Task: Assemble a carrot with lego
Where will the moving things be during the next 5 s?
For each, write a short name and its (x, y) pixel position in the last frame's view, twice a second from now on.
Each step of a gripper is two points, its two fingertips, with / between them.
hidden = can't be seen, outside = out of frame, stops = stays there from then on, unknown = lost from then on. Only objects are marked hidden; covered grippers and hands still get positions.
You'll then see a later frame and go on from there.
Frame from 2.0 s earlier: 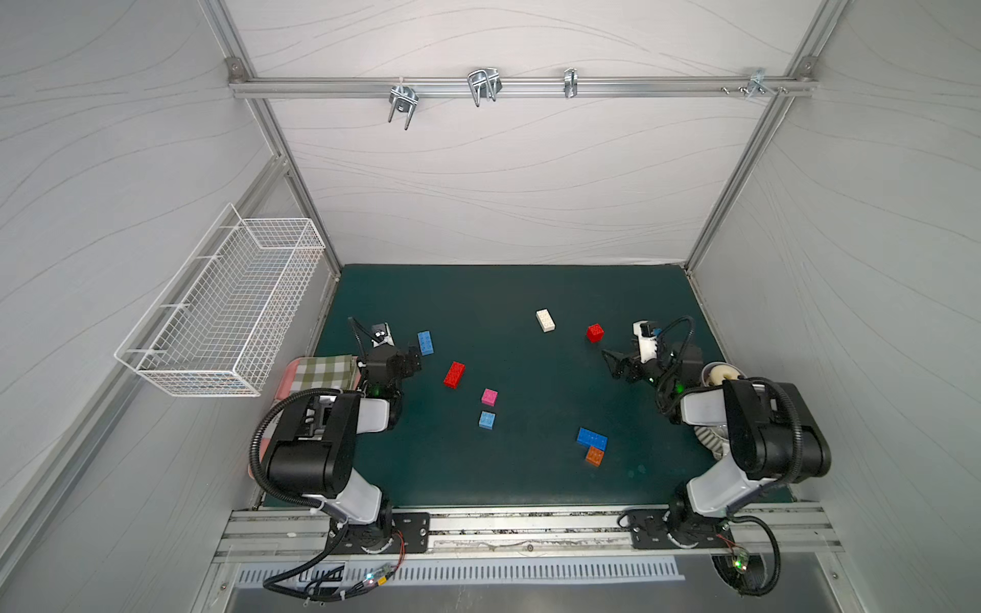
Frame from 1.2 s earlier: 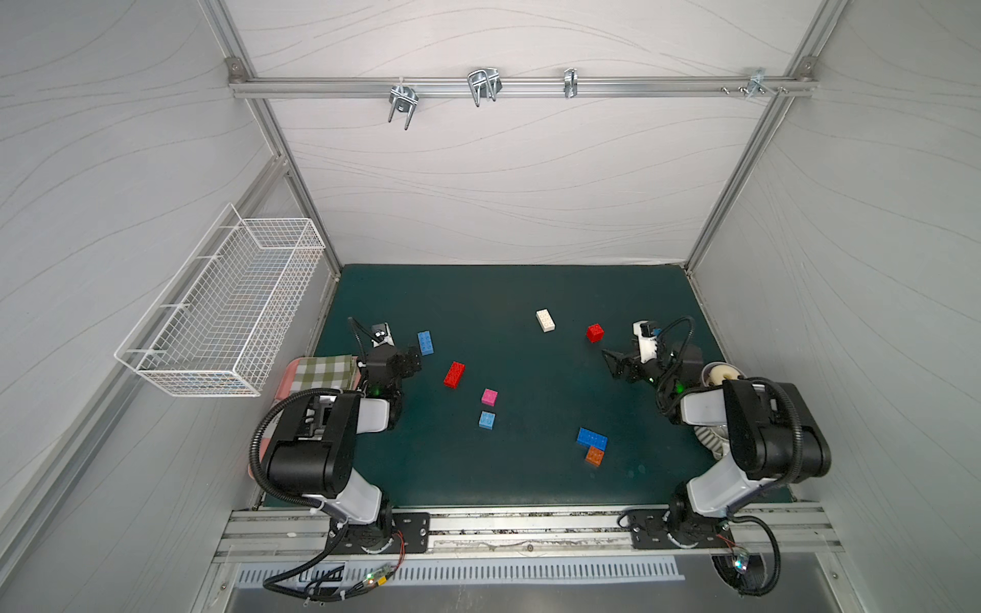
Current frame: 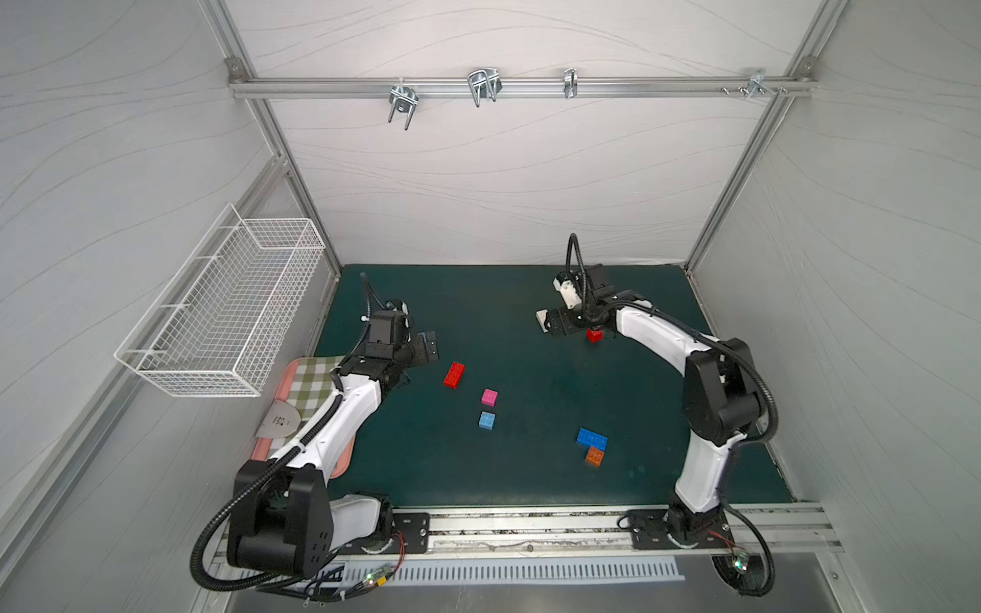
white lego brick: (546, 320) (546, 320) hidden (540, 363) (541, 391) (547, 398) stops
left gripper: (434, 334)/(435, 359) (437, 337)/(438, 362) (438, 338)/(439, 362) (439, 340)/(441, 364) (444, 345)/(444, 371) (446, 349)/(446, 375) (449, 350)/(449, 376) stops
right gripper: (553, 334)/(547, 313) (543, 329)/(539, 312) (542, 341)/(538, 324) (541, 368)/(534, 352) (544, 403)/(536, 385) (558, 409)/(547, 390) (574, 421)/(565, 400) (596, 448)/(588, 427) (597, 459)/(586, 440) (602, 462)/(587, 450) (605, 454)/(589, 446)

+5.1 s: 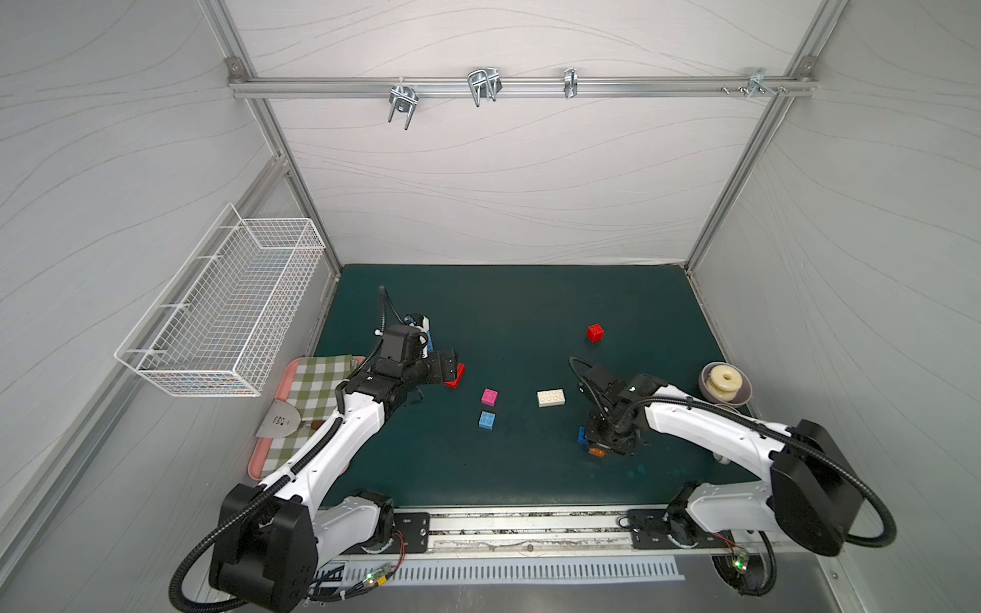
small orange lego brick: (598, 449) (569, 400) (566, 396) stops
left gripper: (455, 352)/(455, 379) (463, 359)/(461, 385) (467, 360)/(465, 386) (470, 362)/(468, 388) (474, 363)/(471, 389) (474, 363)/(471, 389) (474, 363)/(471, 389) (476, 366)/(472, 390) (493, 395)/(487, 419) (499, 407)/(492, 429) (500, 410)/(492, 427)
right gripper: (605, 452)/(589, 444) (576, 402)/(559, 400) (574, 396)/(557, 396) (574, 392)/(556, 393) (573, 388)/(555, 391) (575, 388)/(555, 391) (575, 388)/(555, 391) (583, 384)/(554, 386) (592, 382)/(558, 384) (605, 389)/(568, 391) (616, 391)/(577, 390)

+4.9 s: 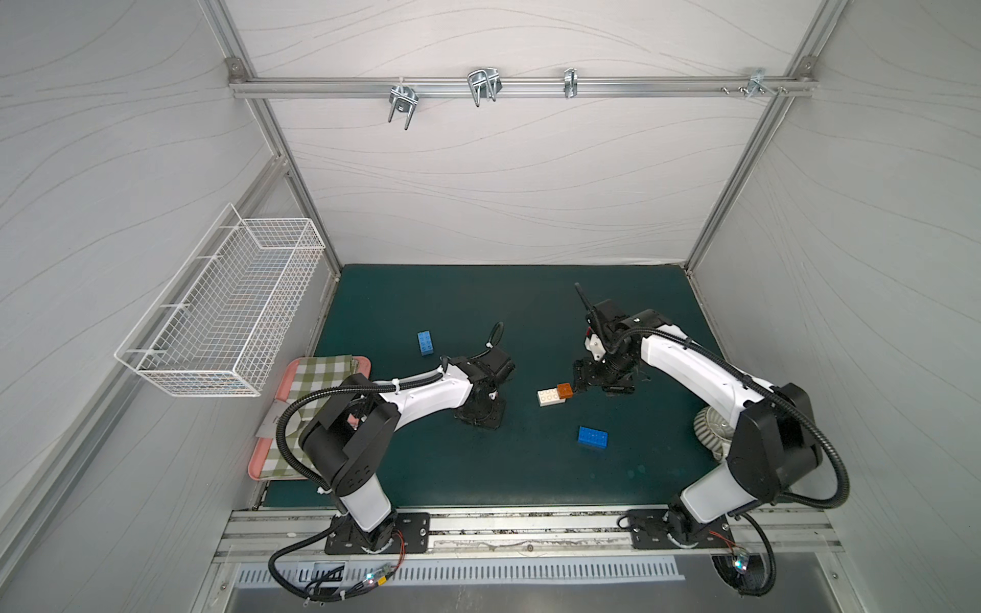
left gripper: (497, 412)/(489, 429) (512, 401)/(506, 418) (530, 389)/(523, 406) (538, 385)/(532, 402) (540, 387)/(534, 404) (541, 388)/(535, 405) (541, 388)/(535, 405) (537, 389)/(536, 404) (524, 398)/(549, 402) (471, 409)/(516, 405) (440, 414)/(491, 404)
right gripper: (615, 391)/(576, 389) (619, 394)/(579, 391) (632, 395)/(592, 386) (639, 395)/(599, 383) (641, 394)/(600, 381) (642, 394)/(601, 380) (642, 394)/(601, 379) (642, 392)/(598, 377) (638, 391)/(594, 380) (581, 407)/(556, 389) (556, 417)/(540, 396)

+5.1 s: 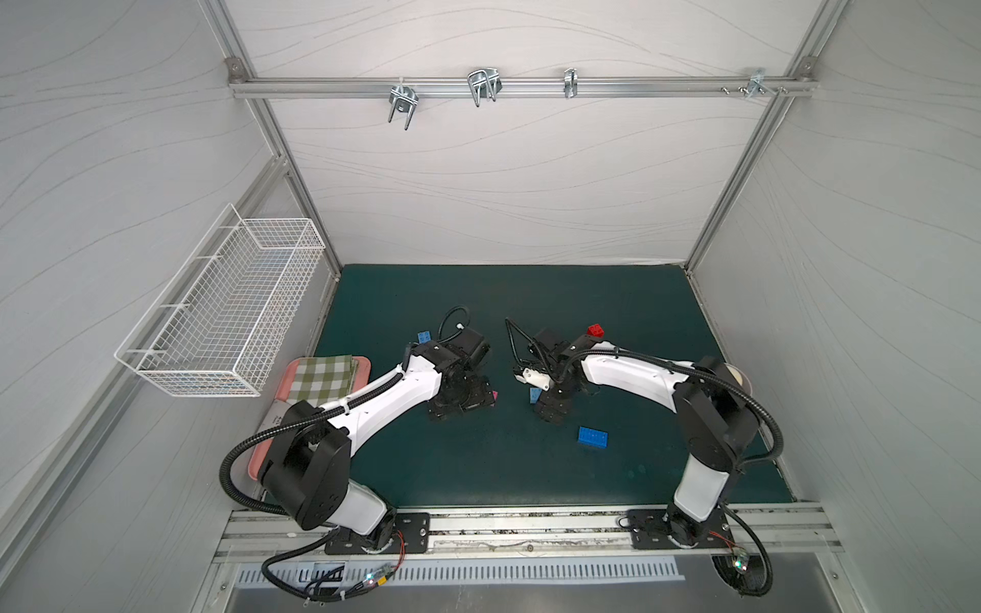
white lego brick: hidden (556, 394) (563, 388) (570, 381) (573, 380) (573, 380) (573, 380) (573, 380) (573, 380) hidden hidden
small orange lego brick: hidden (567, 397) (574, 389) (582, 379) (587, 375) (587, 375) (587, 375) (587, 375) (587, 375) hidden hidden
small light blue lego brick: (537, 395) hidden hidden (563, 377) (563, 377) (563, 377) (563, 377) (563, 377) hidden hidden hidden
small red lego brick: (595, 333) hidden hidden hidden hidden (595, 333) (594, 334) (590, 339) hidden (546, 423) (544, 426)
left gripper: (435, 415)/(487, 403) (434, 413)/(486, 400) (433, 413)/(485, 400) (432, 414)/(485, 400) (430, 412)/(484, 400) (429, 412)/(483, 402) (429, 412)/(483, 402) (428, 413)/(481, 402) (425, 417)/(478, 403) (421, 424)/(473, 408) (418, 429)/(470, 411)
right gripper: (553, 418)/(538, 397) (555, 406)/(538, 385) (565, 396)/(551, 377) (577, 390)/(564, 372) (587, 376)/(569, 360) (601, 341)/(577, 338) (601, 336)/(581, 335) (598, 338)/(580, 337) (581, 363)/(564, 361) (561, 404)/(543, 402) (551, 427)/(532, 426)

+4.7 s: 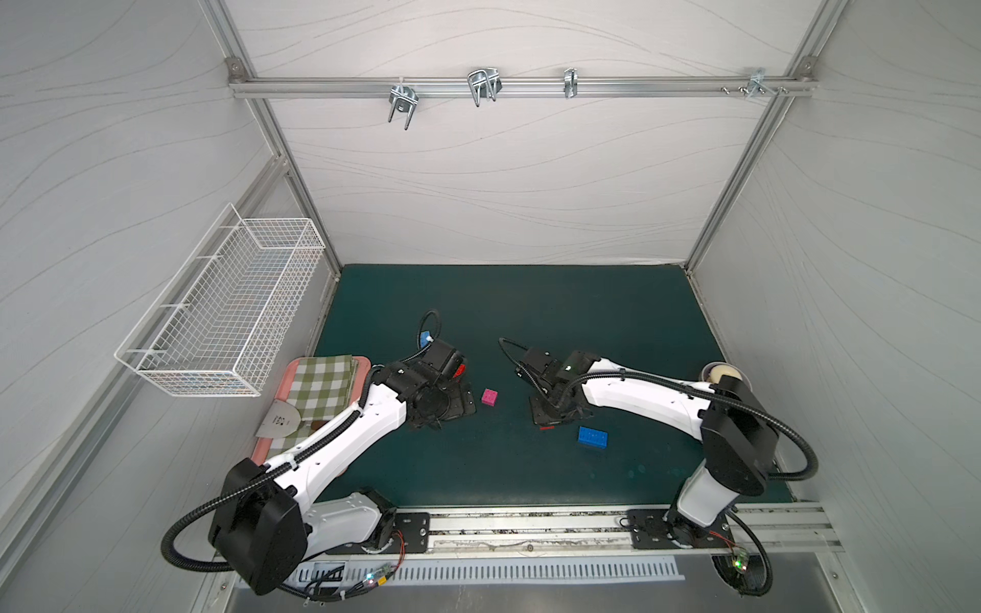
long dark blue lego brick: (592, 437) (592, 437) (592, 437) (592, 437) (592, 439) (592, 440) (592, 439) (572, 424) (546, 422) stops
right gripper: (553, 425)/(535, 423) (549, 430)/(530, 428) (557, 425)/(531, 423) (594, 430)/(560, 421) (615, 440)/(577, 426) (612, 443)/(576, 429) (608, 442)/(578, 429) (588, 425)/(558, 420) (562, 420)/(531, 423) stops

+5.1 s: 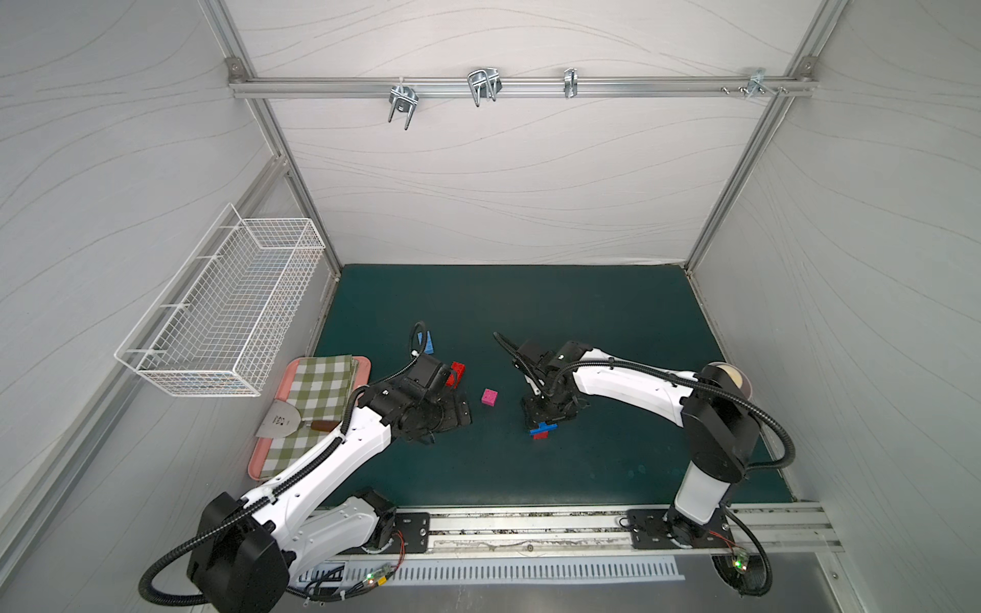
left gripper: (418, 443)/(469, 423) (418, 443)/(469, 423) (418, 443)/(469, 423) (418, 443)/(469, 423) (418, 443)/(469, 423) (418, 443)/(469, 423) (419, 438)/(470, 419) (422, 422)/(472, 402) (428, 392)/(475, 368) (432, 385)/(475, 357) (437, 383)/(469, 360)
right gripper: (556, 420)/(524, 426) (557, 419)/(524, 425) (560, 417)/(525, 423) (561, 417)/(526, 421) (562, 420)/(526, 422) (561, 423)/(524, 422) (560, 421)/(518, 418) (568, 416)/(521, 410) (583, 408)/(535, 398) (589, 407)/(542, 395) (591, 406)/(545, 393)

